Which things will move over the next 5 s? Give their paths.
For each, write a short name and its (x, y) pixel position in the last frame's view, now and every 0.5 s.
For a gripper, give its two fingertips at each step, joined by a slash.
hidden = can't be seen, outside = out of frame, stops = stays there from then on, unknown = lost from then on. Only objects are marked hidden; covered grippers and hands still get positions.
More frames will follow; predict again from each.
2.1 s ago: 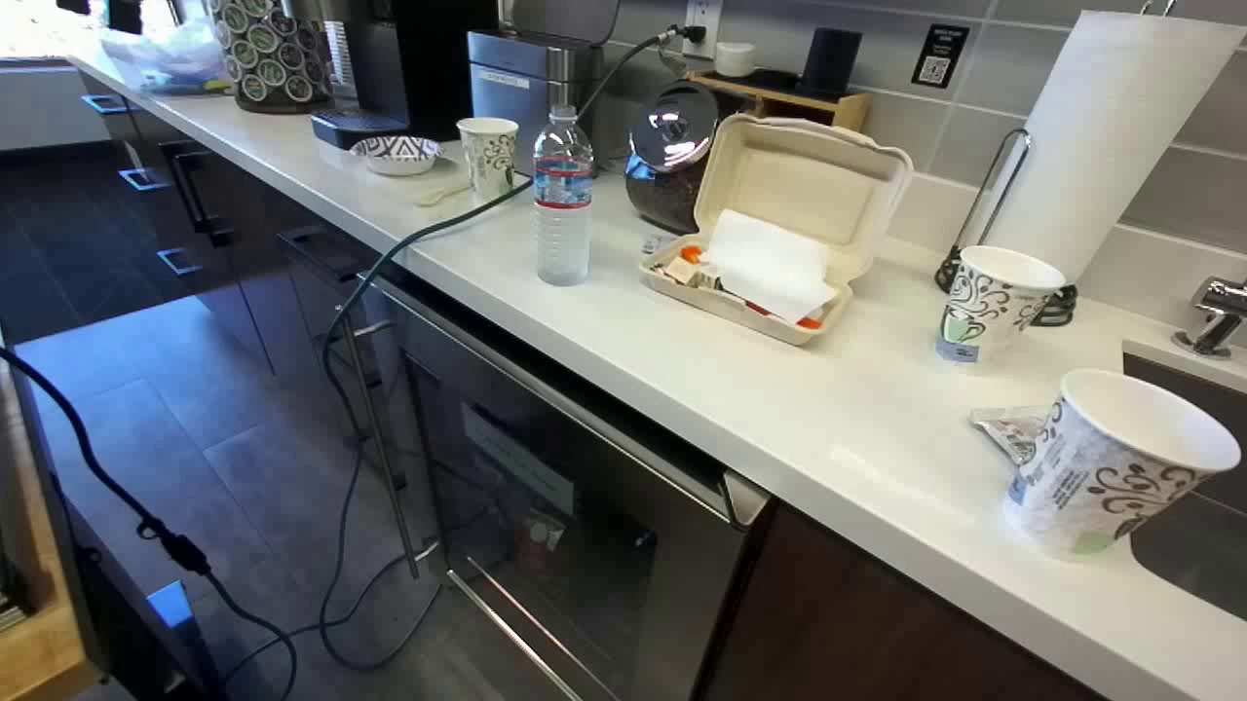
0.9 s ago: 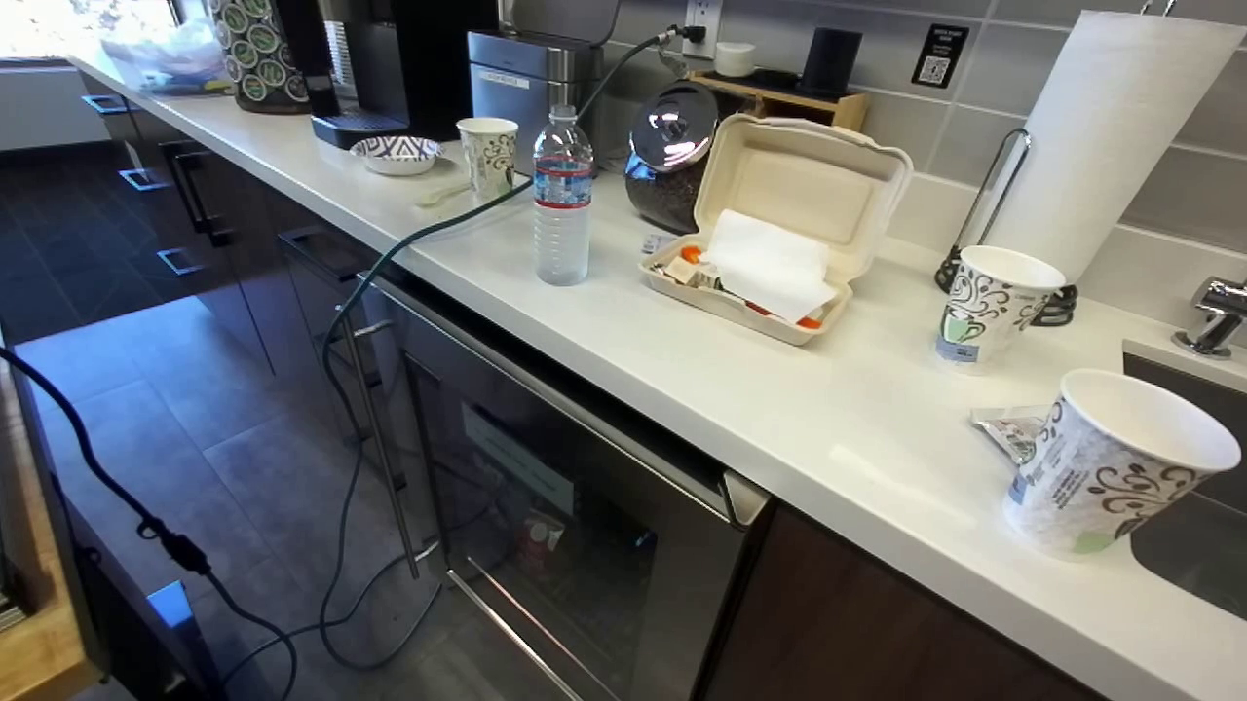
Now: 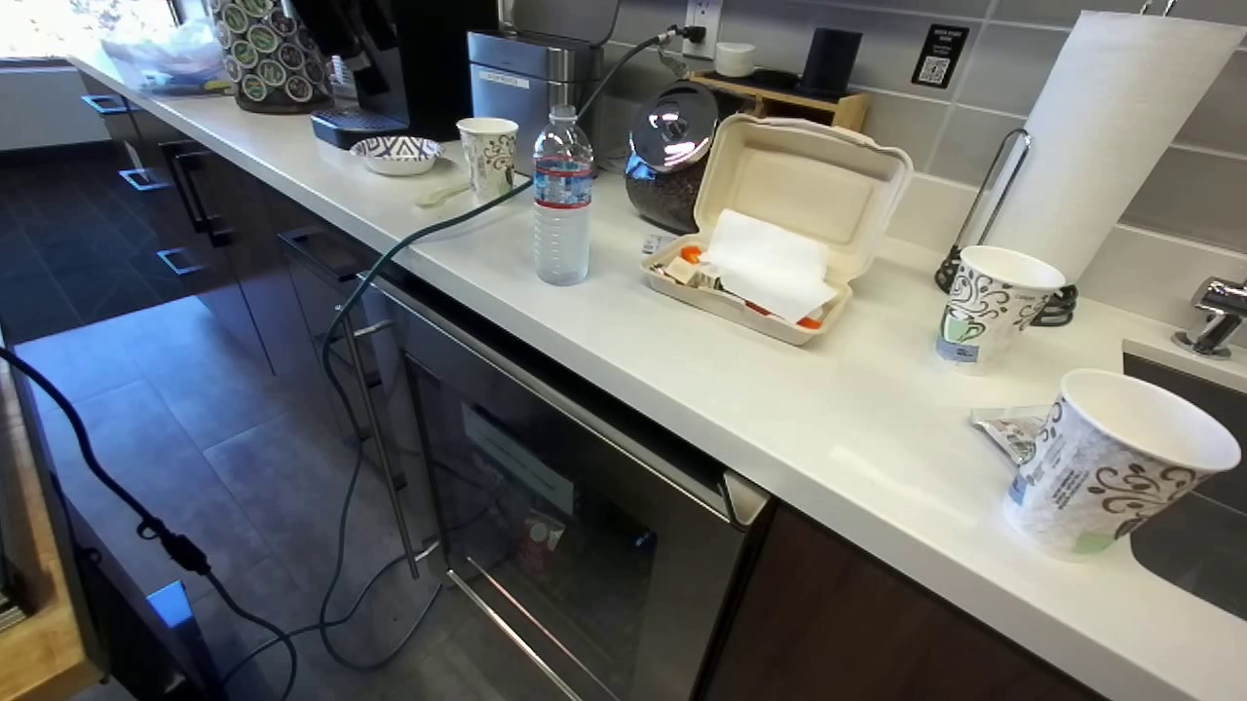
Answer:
gripper: (383, 92)/(390, 52) (443, 80)/(448, 27) (454, 77)/(451, 31) (454, 77)/(452, 30) (467, 45)/(459, 7) (497, 34)/(479, 24) (514, 76)/(496, 74) (516, 75)/(497, 74) stops

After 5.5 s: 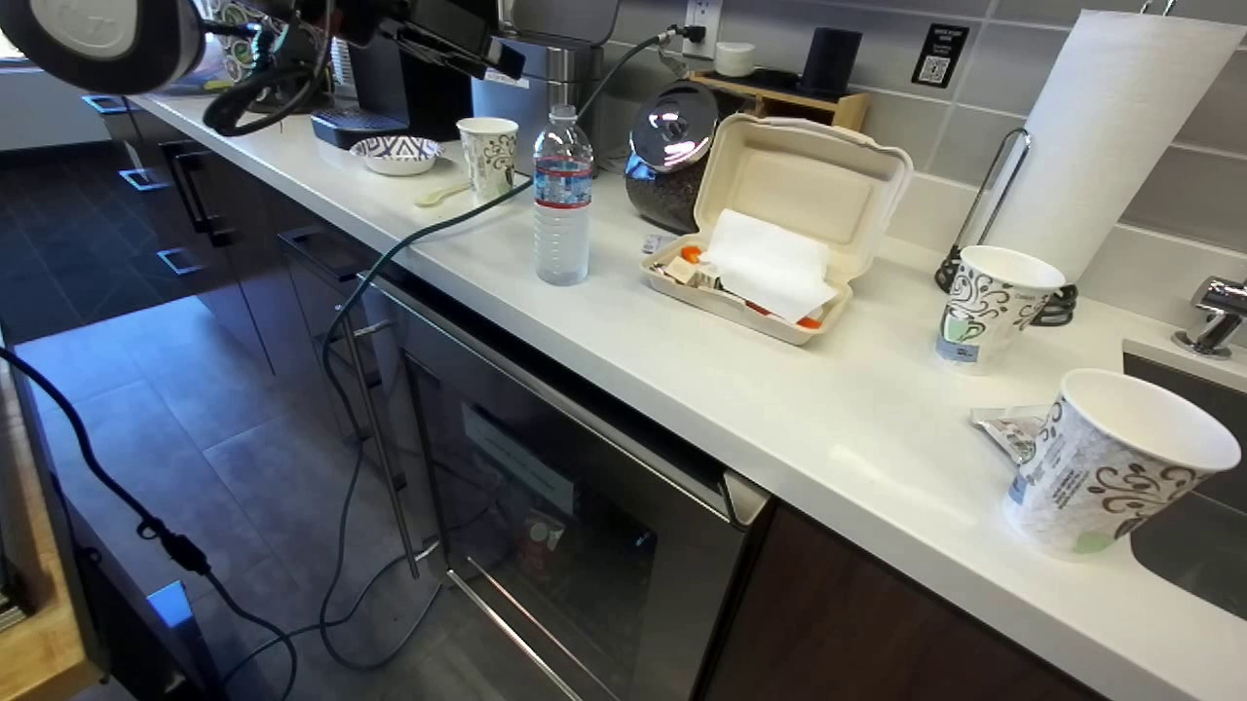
gripper: (520, 67)/(485, 70) (521, 65)/(486, 68) (548, 40)/(500, 41) (544, 99)/(490, 81) (556, 102)/(504, 83) (538, 108)/(487, 92) (548, 100)/(504, 85) (543, 90)/(494, 80) (562, 111)/(508, 102) (550, 87)/(493, 81) (558, 39)/(499, 36)

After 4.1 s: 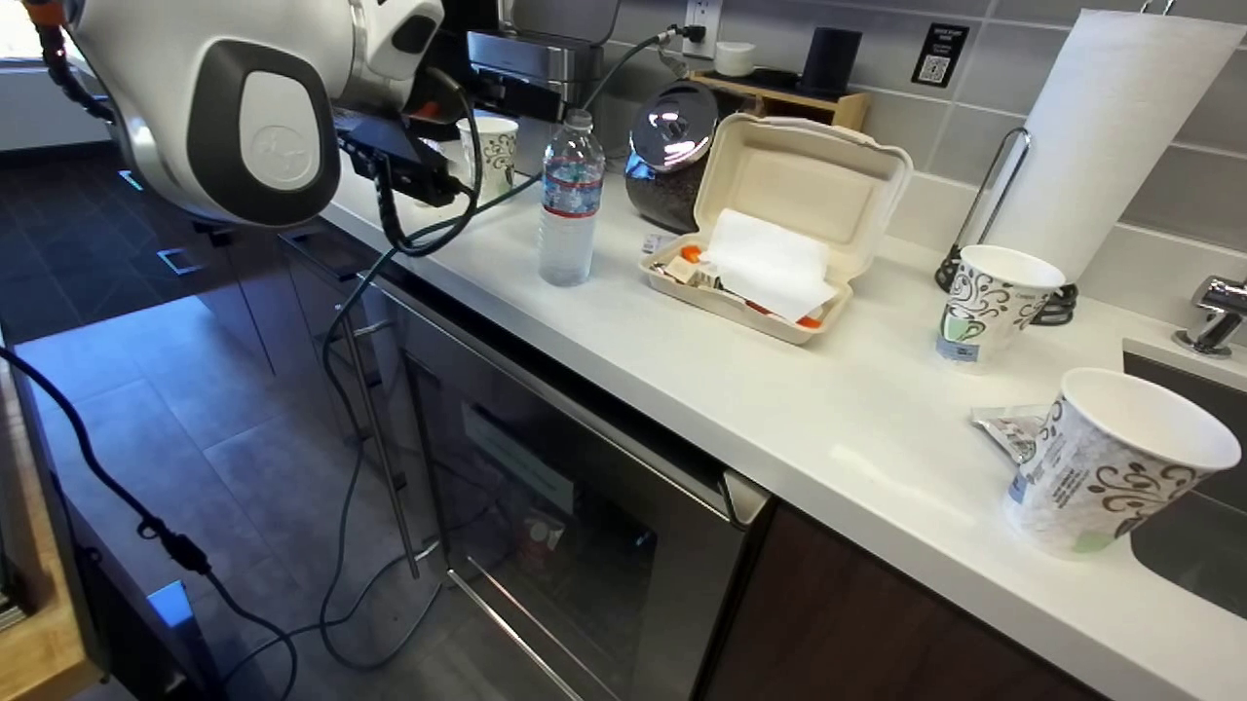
gripper: (569, 115)/(516, 105) (543, 69)/(484, 64) (570, 43)/(512, 40) (581, 98)/(529, 87) (589, 144)/(545, 126) (599, 137)/(556, 118) (603, 114)/(563, 98) (589, 125)/(548, 107) (574, 119)/(530, 102) (567, 115)/(521, 101) (573, 116)/(532, 103)

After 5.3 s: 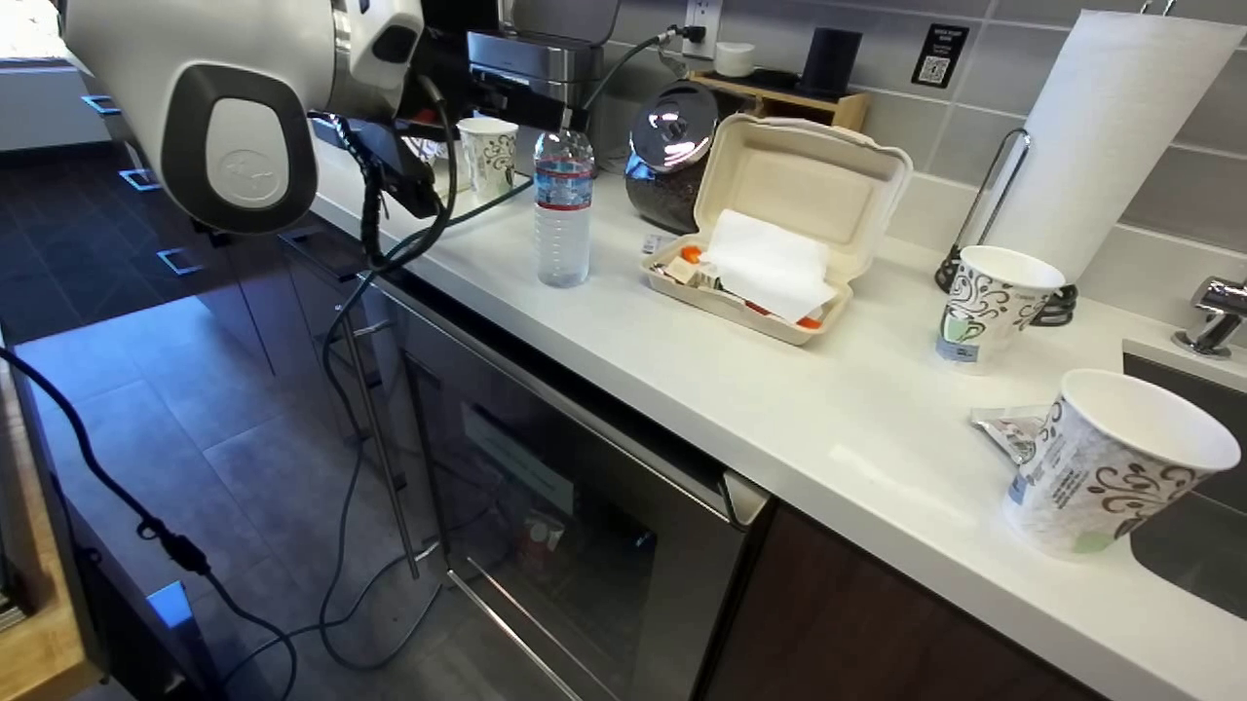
clear plastic water bottle: (563, 199) (563, 199) (567, 187) (569, 142) (555, 152) (557, 165) (561, 166) (562, 156) (564, 137) (566, 116) (558, 110)
gripper: (582, 120)/(545, 107) (583, 120)/(564, 114) (584, 109)/(569, 105) (581, 58)/(565, 58) (560, 71)/(543, 73) (559, 85)/(542, 89) (577, 93)/(561, 91) (582, 84)/(566, 78) (581, 69)/(565, 65) (574, 28)/(557, 30) (567, 30)/(551, 33)

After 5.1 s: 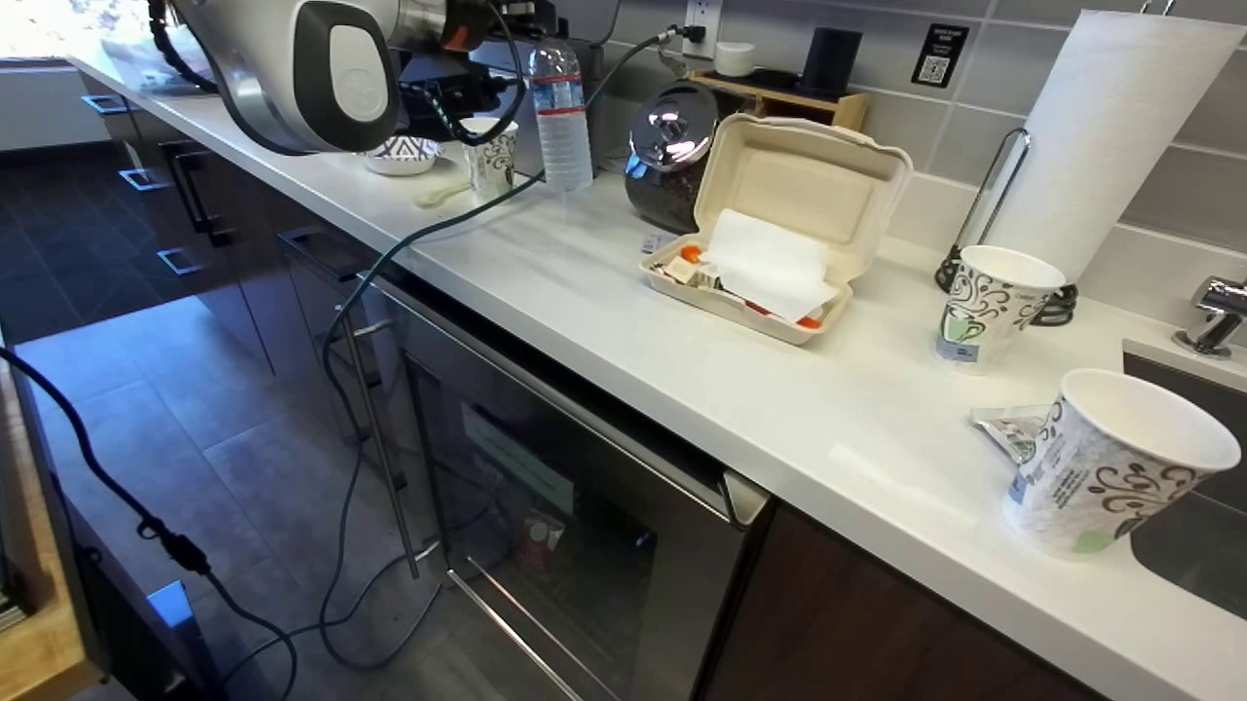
clear plastic water bottle: (557, 109) (542, 80) (535, 78) (535, 80) (539, 73) (537, 95) (534, 117) (537, 111) (540, 105) stops
gripper: (562, 29)/(545, 33) outside outside/(491, 10) (505, 2)/(491, 17) outside/(488, 11) (506, 18)/(496, 38) (493, 48)/(483, 67) (492, 52)/(483, 72) (487, 52)/(480, 74) stops

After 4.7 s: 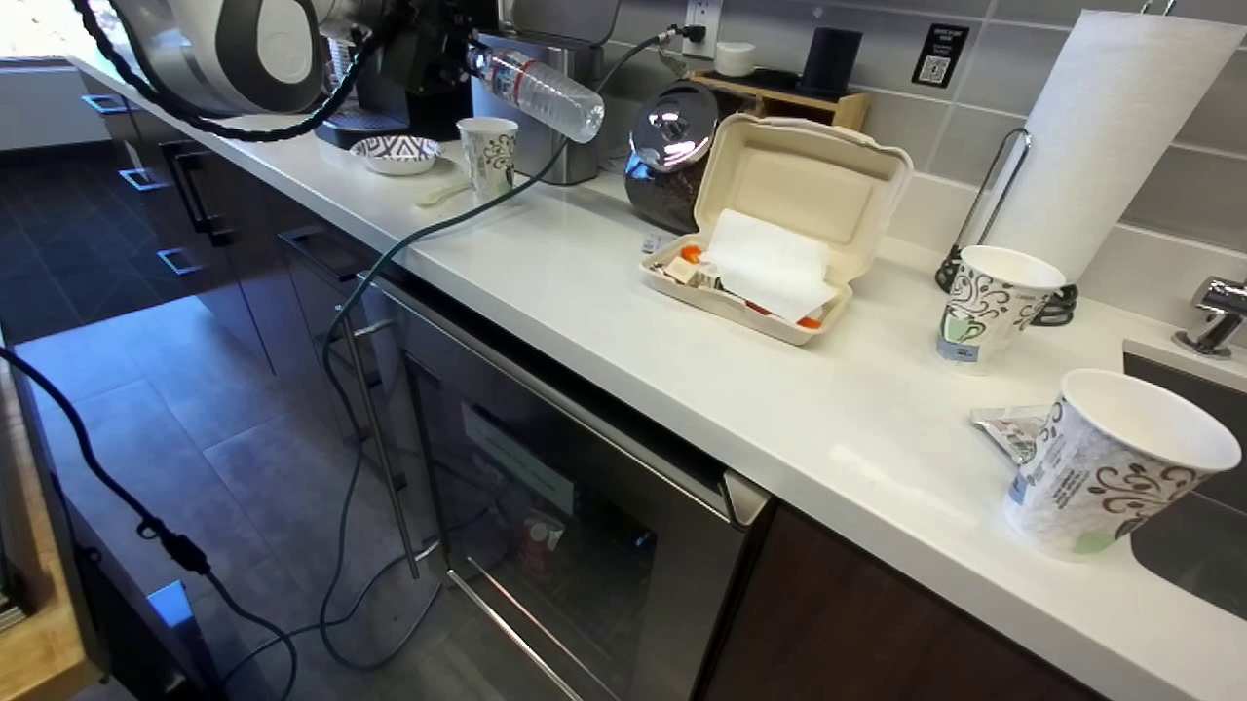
clear plastic water bottle: (542, 95) (538, 99) (535, 96) (533, 94) (535, 102) (541, 114) (548, 125) (554, 129) (561, 130) (568, 128) (567, 122)
gripper: (484, 51)/(479, 73) (478, 53)/(472, 75) (488, 50)/(481, 71) (487, 47)/(480, 67) (488, 52)/(480, 71) (490, 56)/(481, 75) (505, 71)/(495, 89) (523, 77)/(514, 96) stops

